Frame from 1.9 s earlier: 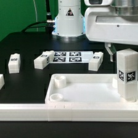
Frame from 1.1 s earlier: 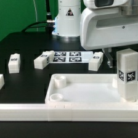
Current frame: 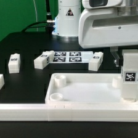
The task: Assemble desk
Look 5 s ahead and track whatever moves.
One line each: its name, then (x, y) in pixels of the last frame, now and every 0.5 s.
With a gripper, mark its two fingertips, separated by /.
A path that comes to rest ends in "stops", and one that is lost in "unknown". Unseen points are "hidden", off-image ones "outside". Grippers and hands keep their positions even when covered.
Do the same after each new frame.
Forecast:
gripper: (123, 65)/(137, 64) (123, 64)/(137, 66) (124, 63)/(135, 67) (119, 61)/outside (115, 63)/outside (116, 65)/outside (119, 67)/outside (126, 65)/outside (124, 65)/(137, 63) (123, 64)/(137, 65) (124, 64)/(137, 66)

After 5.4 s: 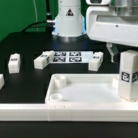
gripper: (122, 63)/outside (117, 64)/outside (117, 66)/outside (118, 69)/outside (122, 68)/outside (125, 67)/(137, 65) (123, 67)/(137, 67) (122, 66)/(136, 68) (123, 65)/(133, 69) (118, 64)/outside (114, 65)/outside

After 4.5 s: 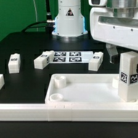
gripper: (118, 64)/outside (114, 65)/outside (116, 67)/outside (119, 68)/outside (124, 69)/outside (125, 68)/outside (124, 67)/outside (123, 67)/(136, 69) (123, 66)/(134, 70) (119, 64)/outside (118, 66)/outside

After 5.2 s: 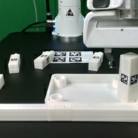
gripper: (117, 67)/outside (118, 69)/outside (119, 70)/outside (125, 69)/(137, 67) (123, 69)/(137, 67) (122, 68)/(136, 69) (122, 67)/(135, 70) (122, 66)/(136, 70) (116, 65)/outside (116, 67)/outside (114, 70)/outside

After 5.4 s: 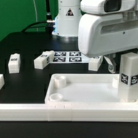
white tagged desk leg: (129, 78) (127, 78) (126, 78) (124, 78) (120, 77) stops
white desk top: (90, 91) (89, 90) (89, 90) (88, 89) (87, 88) stops
gripper: (116, 71)/(136, 65) (120, 69)/(132, 67) (120, 68)/(134, 68) (118, 67)/(132, 69) (108, 66)/(135, 71) (110, 58)/outside (106, 55)/(135, 57) (98, 54)/(125, 55) (96, 55)/(121, 57) (86, 56)/(108, 57) (84, 56)/(106, 58)

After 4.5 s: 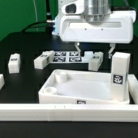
white tagged desk leg: (96, 61) (96, 61) (96, 61) (96, 61) (96, 61) (96, 61) (96, 61) (96, 61) (95, 61) (94, 57) (91, 49)
gripper: (86, 56)/(108, 57) (84, 56)/(106, 58) (75, 54)/(95, 57) (75, 54)/(95, 56) (74, 56)/(94, 57) (81, 59)/(101, 60) (82, 61)/(102, 62) (83, 63)/(102, 64) (89, 64)/(97, 64) (88, 60)/(97, 60) (86, 51)/(95, 50)

